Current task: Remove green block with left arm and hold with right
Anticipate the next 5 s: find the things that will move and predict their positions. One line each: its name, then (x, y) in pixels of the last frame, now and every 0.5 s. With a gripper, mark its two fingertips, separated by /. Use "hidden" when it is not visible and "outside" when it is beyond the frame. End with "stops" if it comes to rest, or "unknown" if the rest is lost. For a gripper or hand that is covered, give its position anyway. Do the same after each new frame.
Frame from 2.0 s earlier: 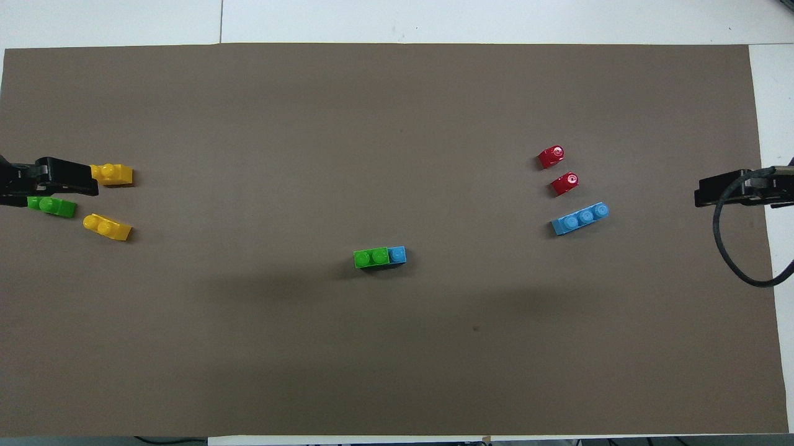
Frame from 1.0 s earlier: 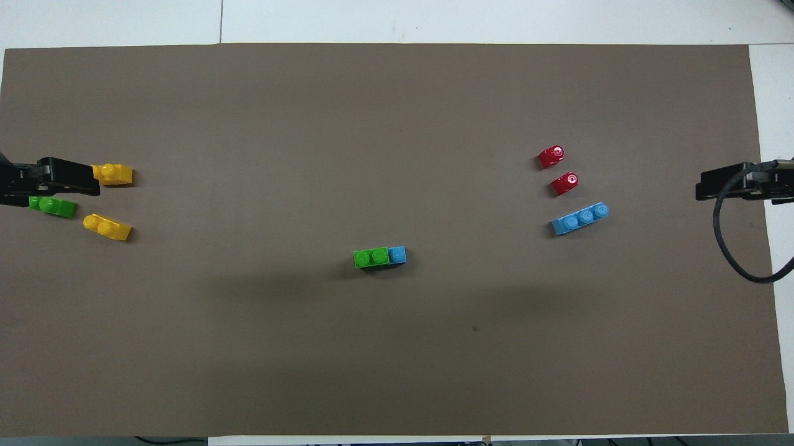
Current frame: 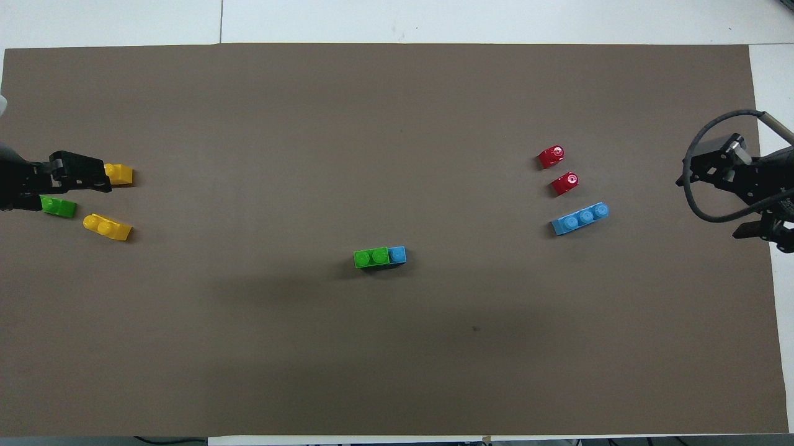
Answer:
robot's left gripper: (102, 184)/(36, 201) (130, 179)/(72, 213) (155, 178)/(112, 227) (178, 182)/(155, 242) (197, 183)/(192, 245) (219, 190)/(221, 250) (232, 200)/(237, 258) (232, 199)/(236, 258) stops
robot's right gripper: (738, 228)/(684, 180) (693, 250)/(667, 184) (645, 263)/(628, 197) (604, 260)/(592, 196) (563, 254)/(555, 191) (537, 253)/(531, 190) (493, 282)/(485, 222) (491, 291)/(483, 234) (466, 280)/(461, 227) (446, 271)/(443, 221) (428, 270)/(426, 221)

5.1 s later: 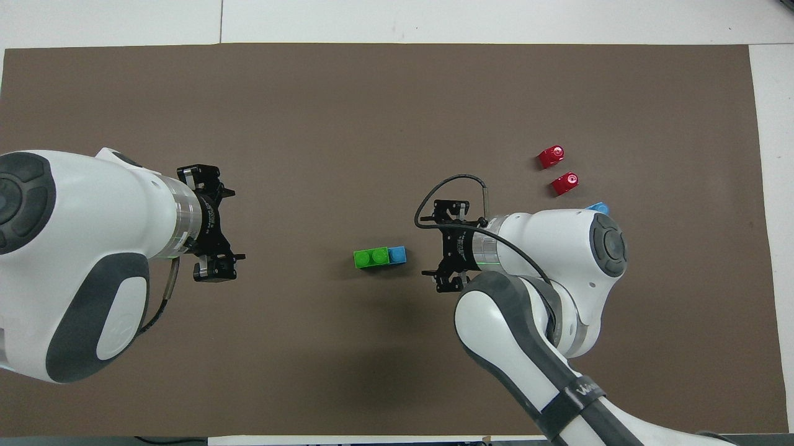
robot's left gripper: (227, 195)/(237, 253) (230, 197)/(243, 254) (238, 197)/(251, 254) (257, 205)/(273, 260) (284, 212)/(302, 263) (303, 218)/(322, 267) (321, 225)/(339, 273) (338, 235)/(356, 283) (350, 237)/(368, 283) stops
robot's right gripper: (426, 270)/(424, 222) (414, 277)/(411, 229) (413, 287)/(409, 240) (412, 289)/(408, 243) (405, 288)/(402, 244) (403, 284)/(400, 240) (400, 279)/(398, 235) (398, 276)/(396, 232) (396, 273)/(395, 229) (394, 270)/(393, 232) (392, 262)/(392, 239)

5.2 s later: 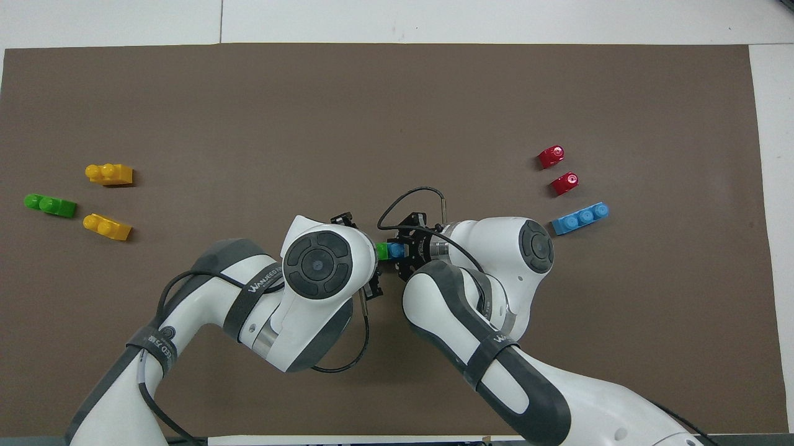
robot's left gripper: (353, 232)/(371, 276) (354, 231)/(372, 274) (354, 229)/(372, 272) (356, 230)/(373, 273) (358, 232)/(374, 272) (363, 241)/(370, 259) (363, 240)/(370, 259) (361, 238)/(368, 256) (361, 236)/(368, 254) (351, 232)/(358, 249) (326, 232)/(332, 250)

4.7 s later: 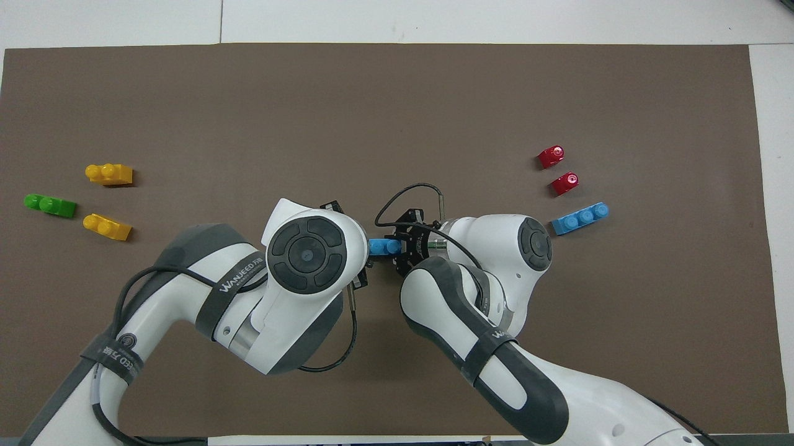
green block: hidden hidden (272, 223) (226, 221) (192, 230) (166, 239) (166, 239) (169, 234) stops
long blue block: (376, 248) (377, 238) (381, 229) (414, 224) (475, 228) (539, 233) (603, 243) (618, 248) (625, 251) (614, 251) (598, 250)
robot's left gripper: (345, 234)/(352, 251) (309, 226)/(315, 244) (266, 214)/(268, 233) (224, 211)/(221, 230) (184, 221)/(177, 239) (171, 226)/(162, 242) (168, 227)/(158, 241) (168, 219)/(158, 233) (174, 219)/(163, 231) (175, 219)/(165, 231) (179, 214)/(159, 235)
robot's right gripper: (389, 255)/(388, 238) (385, 247)/(385, 231) (393, 238)/(393, 220) (420, 234)/(420, 216) (480, 235)/(478, 217) (555, 240)/(550, 221) (614, 249)/(608, 230) (639, 253)/(633, 235) (637, 255)/(631, 237) (628, 255)/(622, 238) (608, 252)/(602, 236)

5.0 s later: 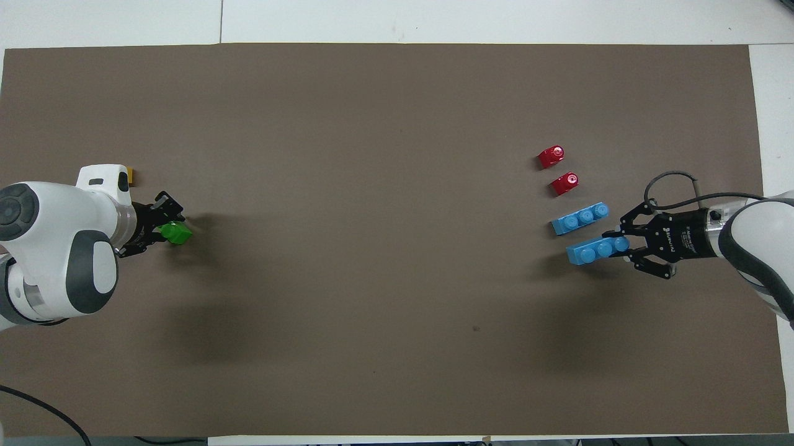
robot's left gripper: (178, 216)/(160, 234) (179, 203)/(149, 235) (154, 172)/(121, 208) (127, 156)/(84, 191) (94, 179)/(35, 200) (79, 220)/(12, 232) (67, 230)/outside (60, 215)/outside (70, 211)/(1, 224) (69, 209)/outside (66, 201)/outside
robot's right gripper: (609, 252)/(604, 236) (605, 251)/(600, 235) (608, 249)/(603, 233) (606, 250)/(601, 235) (605, 251)/(600, 237) (605, 251)/(600, 236) (616, 257)/(604, 220) (617, 258)/(604, 218) stops

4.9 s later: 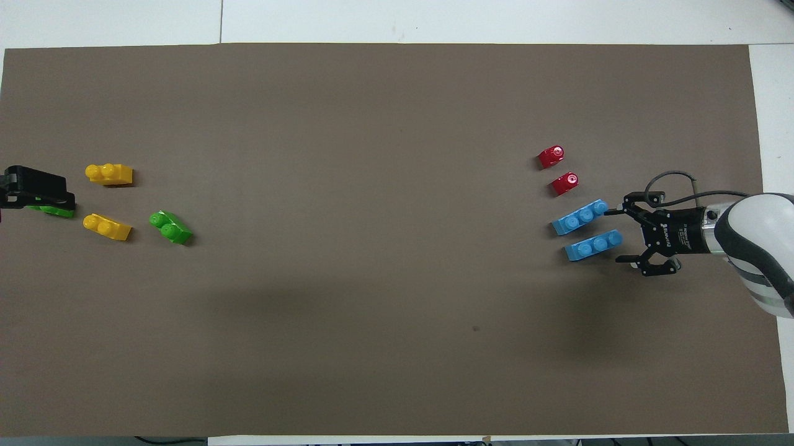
robot's right gripper: (617, 257)/(606, 214) (627, 245)/(616, 200) (664, 215)/(649, 165) (686, 199)/(661, 149) (692, 202)/(649, 160) (729, 203)/(671, 181) (749, 188)/(682, 180) (766, 190)/(695, 183) (779, 196)/(705, 191) stops

